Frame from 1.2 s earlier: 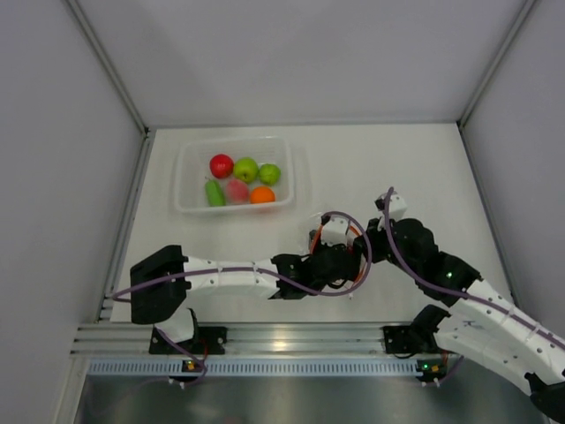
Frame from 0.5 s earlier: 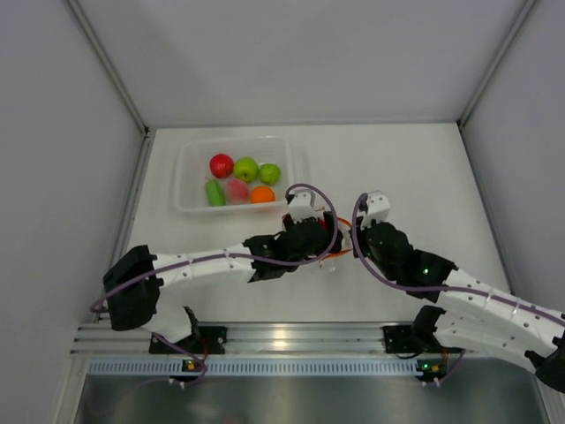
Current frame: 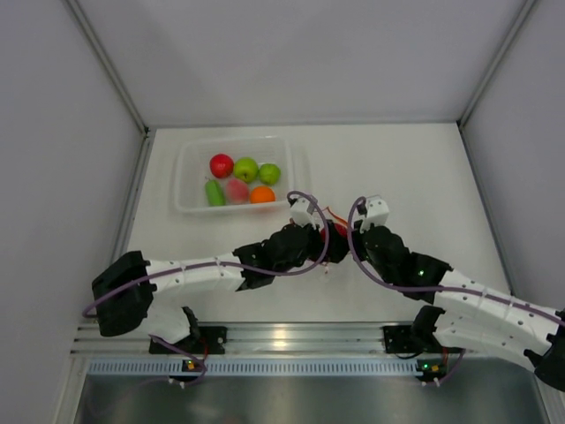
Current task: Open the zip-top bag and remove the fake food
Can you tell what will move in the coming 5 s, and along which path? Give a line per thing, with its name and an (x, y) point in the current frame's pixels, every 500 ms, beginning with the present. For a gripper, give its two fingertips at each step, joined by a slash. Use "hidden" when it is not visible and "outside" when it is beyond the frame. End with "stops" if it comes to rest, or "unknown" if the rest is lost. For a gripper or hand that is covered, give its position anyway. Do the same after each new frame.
clear zip-top bag with orange seal: (330, 238) (328, 241) (327, 241) (337, 248) (346, 249) (355, 250) (366, 252) (362, 244) (387, 199) (394, 175) (395, 172)
red fake pomegranate: (333, 235) (330, 237) (328, 234) (337, 240) (314, 213) (263, 182) (207, 170) (203, 179) stops
robot's left gripper: (329, 240)/(352, 243) (327, 238)/(346, 243) (325, 232)/(341, 233) (342, 242)/(353, 243) (329, 234)/(342, 234) (231, 177)/(255, 165) (195, 179)/(216, 166) (190, 181)/(216, 168) (173, 192)/(202, 177) (169, 223)/(199, 210) (167, 224)/(197, 211)
robot's right gripper: (351, 235)/(351, 235) (348, 235)/(348, 235) (343, 240)/(343, 240) (355, 232)/(355, 232) (364, 228)/(364, 228) (376, 226)/(376, 226) (384, 228)/(385, 228) (381, 221)/(381, 221) (409, 180)/(409, 180) (408, 158)/(408, 157) (382, 148)/(417, 143)

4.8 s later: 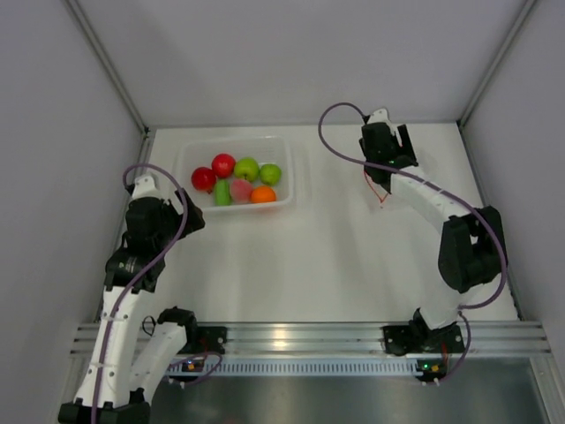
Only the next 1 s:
robot's right gripper: (385, 158)/(409, 151) (400, 156)/(440, 158) (409, 204)/(448, 206)

